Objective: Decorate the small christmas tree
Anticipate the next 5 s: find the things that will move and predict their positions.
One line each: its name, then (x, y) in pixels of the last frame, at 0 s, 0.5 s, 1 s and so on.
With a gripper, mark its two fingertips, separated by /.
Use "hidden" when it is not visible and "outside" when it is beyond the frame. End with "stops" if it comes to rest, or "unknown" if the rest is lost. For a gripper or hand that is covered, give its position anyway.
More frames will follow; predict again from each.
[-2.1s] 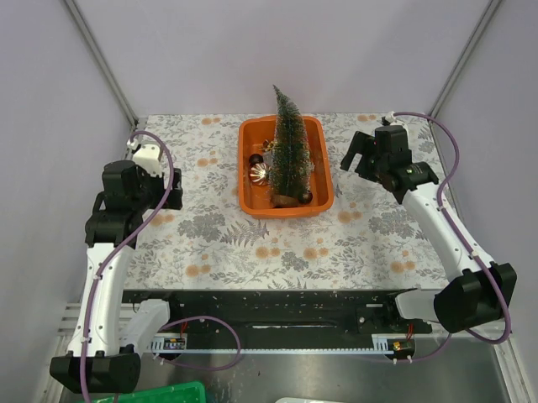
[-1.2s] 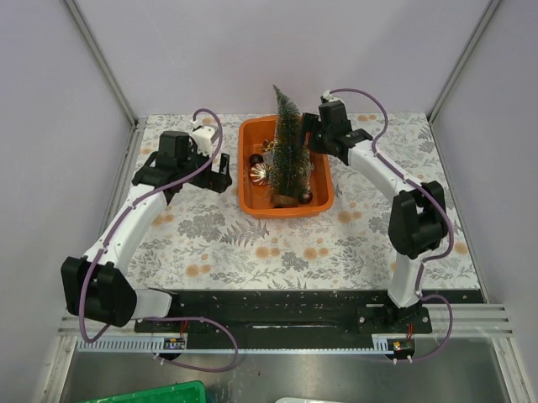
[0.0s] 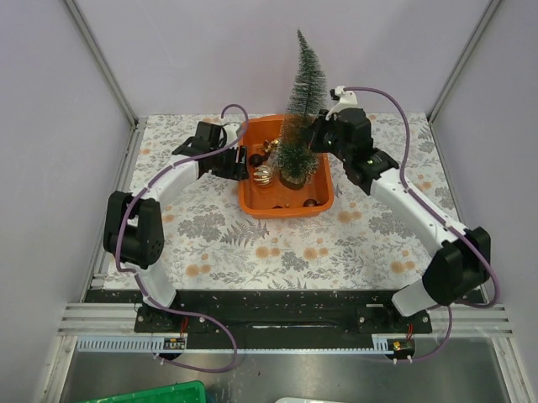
small frosted green Christmas tree: (301, 122) (296, 141) (281, 151) (258, 183) (245, 213) (243, 231) (257, 224) (268, 227) (273, 230) stops
robot's left gripper: (234, 174)/(249, 177) (243, 170)/(251, 171) (227, 162)/(249, 164) (202, 163)/(225, 164) (199, 166)/(222, 169) (200, 176)/(222, 180) (199, 176)/(222, 179) (198, 168)/(220, 172) (196, 167)/(219, 169) (206, 164)/(230, 167) (258, 112)/(279, 119)
robot's right gripper: (302, 133)/(302, 133) (311, 143)/(311, 143) (302, 164)/(302, 164) (273, 195)/(273, 195) (261, 224)/(261, 224) (266, 231)/(266, 231) (277, 228)/(277, 228) (287, 237)/(297, 233) (306, 222)/(326, 216) (313, 158)/(341, 160) (333, 133)/(349, 142)

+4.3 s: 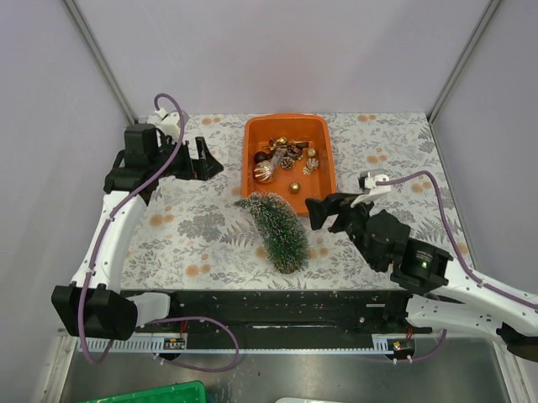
orange plastic bin: (289, 164) (289, 164) (289, 164) (286, 165) (275, 168) (270, 175) (270, 175) (270, 163) (273, 147) (279, 143) (280, 144)
wire string lights with clear battery box: (278, 157) (278, 157) (278, 157) (275, 158) (265, 161) (257, 168) (257, 169) (263, 151) (253, 124) (236, 119) (235, 126)
large ribbed gold bauble: (264, 171) (264, 171) (264, 171) (261, 172) (251, 175) (245, 184) (245, 185) (246, 177) (253, 157) (263, 146) (263, 148)
glossy dark brown bauble: (315, 204) (315, 204) (315, 204) (312, 205) (302, 208) (300, 212) (301, 212) (301, 201) (295, 179) (275, 165) (257, 166)
robot's left gripper: (199, 164)/(223, 167) (234, 125)/(256, 130) (270, 127)/(290, 136) (280, 130)/(298, 139) (279, 132)/(295, 140) (275, 138)/(289, 147) (275, 147)/(277, 148) (278, 134)/(278, 134) (258, 86)/(258, 86) (241, 80)/(241, 80) (236, 89)/(236, 89)
robot's right gripper: (307, 198)/(335, 193) (322, 139)/(343, 146) (323, 148)/(336, 156) (319, 167)/(327, 172) (309, 173)/(314, 174) (303, 176)/(307, 176) (303, 175)/(307, 176) (304, 170)/(308, 171) (308, 145)/(312, 146) (309, 140)/(327, 146) (303, 131)/(323, 129)

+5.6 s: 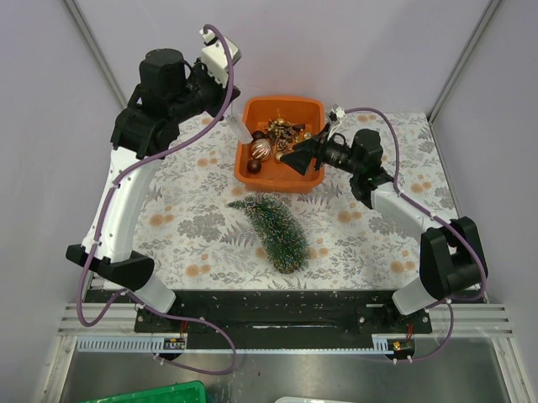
wire string lights with clear battery box: (239, 128) (242, 129) (241, 132) (216, 143) (200, 151) (213, 209) (229, 243) (230, 248) (222, 250) (227, 257) (253, 275)
robot's left gripper: (239, 90)/(239, 90) (241, 91)/(241, 91) (241, 93)/(241, 93) (217, 103)/(217, 103) (197, 112)/(198, 112) (214, 177)/(214, 177) (229, 217)/(231, 219) (223, 226)/(232, 233) (209, 220)/(219, 229) (219, 227)/(222, 238) (253, 262)/(250, 277)
robot's right gripper: (281, 158)/(293, 147) (272, 171)/(280, 158) (266, 165)/(275, 159) (294, 136)/(294, 136) (349, 104)/(349, 104) (342, 130)/(342, 130) (338, 149)/(338, 149) (348, 165)/(348, 165) (355, 190)/(355, 190) (340, 237)/(340, 237) (323, 250)/(323, 250)

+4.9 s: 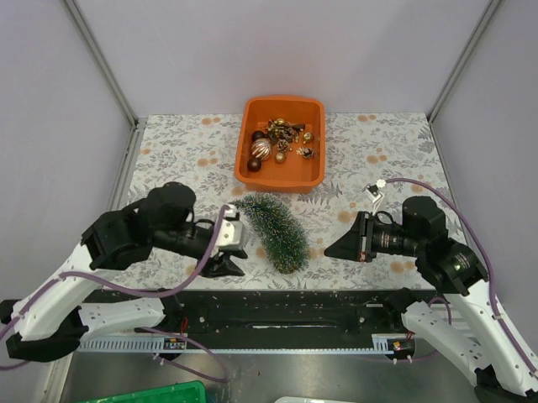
wire string lights with clear battery box: (244, 274) (309, 286) (320, 289) (324, 294) (315, 299) (303, 304) (302, 303) (306, 302) (307, 303) (288, 296) (269, 286)
robot's left gripper: (248, 258)/(246, 273) (284, 269)/(279, 291) (299, 273)/(294, 298) (306, 276)/(304, 293) (291, 286)/(291, 290) (256, 295)/(255, 296) (257, 264)/(255, 292) (282, 266)/(277, 300) (291, 288)/(287, 301) (265, 293)/(265, 293) (240, 265)/(240, 265)
robot's right gripper: (324, 251)/(324, 251) (316, 245)/(316, 245) (316, 244)/(316, 244) (317, 248)/(317, 248) (318, 253)/(318, 253) (315, 256)/(315, 256) (310, 250)/(310, 250) (309, 247)/(309, 247) (309, 248)/(309, 248) (307, 247)/(307, 247) (306, 252)/(306, 252)

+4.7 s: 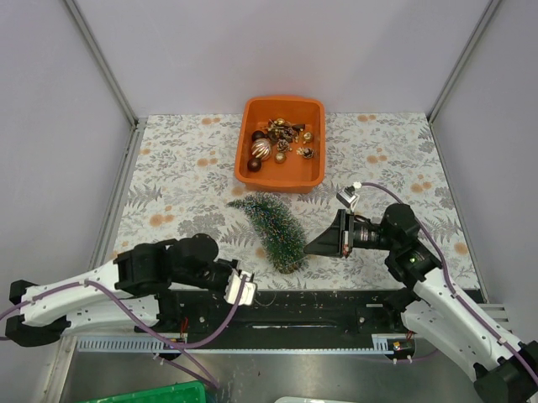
wire string lights with clear battery box: (271, 290) (268, 282) (266, 272) (269, 259) (269, 256) (269, 256) (266, 268) (259, 288) (272, 302) stops
robot's left gripper: (251, 283)/(251, 283) (224, 259)/(224, 259) (188, 251)/(188, 251) (183, 221)/(183, 221) (177, 206)/(177, 206) (182, 227)/(182, 227) (169, 212)/(170, 213) (162, 189)/(162, 189) (187, 197)/(187, 197) (211, 243)/(211, 259) (215, 230)/(219, 249)
robot's right gripper: (304, 248)/(304, 248) (308, 256)/(308, 256) (309, 260)/(309, 262) (309, 256)/(310, 257) (305, 245)/(310, 244) (303, 222)/(312, 216) (296, 212)/(305, 206) (295, 209)/(302, 201) (296, 211)/(304, 203) (301, 213)/(308, 204) (305, 213)/(314, 204)

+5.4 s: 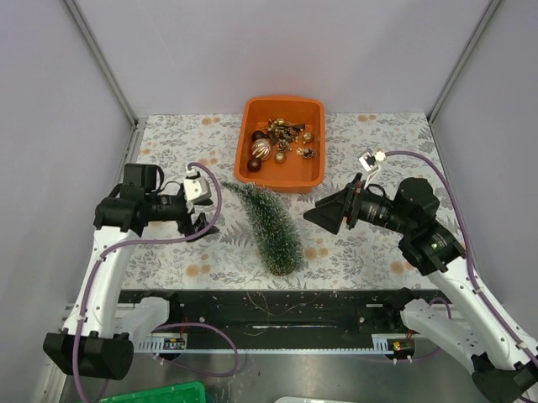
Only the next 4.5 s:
wire string lights with clear battery box: (273, 302) (273, 302) (273, 302) (273, 302) (273, 302) (272, 301) (271, 301) (265, 301) (251, 302) (240, 267)
robot's left gripper: (213, 203)/(220, 229) (217, 248)/(217, 271) (231, 261)/(226, 281) (240, 260)/(236, 275) (239, 267)/(236, 281) (236, 271)/(232, 286) (240, 270)/(238, 281) (235, 274)/(235, 274) (221, 270)/(221, 270) (191, 239)/(191, 239)
robot's right gripper: (305, 213)/(316, 203) (299, 217)/(307, 203) (292, 209)/(300, 198) (297, 209)/(306, 195) (297, 210)/(307, 196) (297, 210)/(307, 196) (299, 212)/(308, 198) (299, 211)/(309, 197) (292, 198)/(301, 184) (287, 193)/(297, 178)

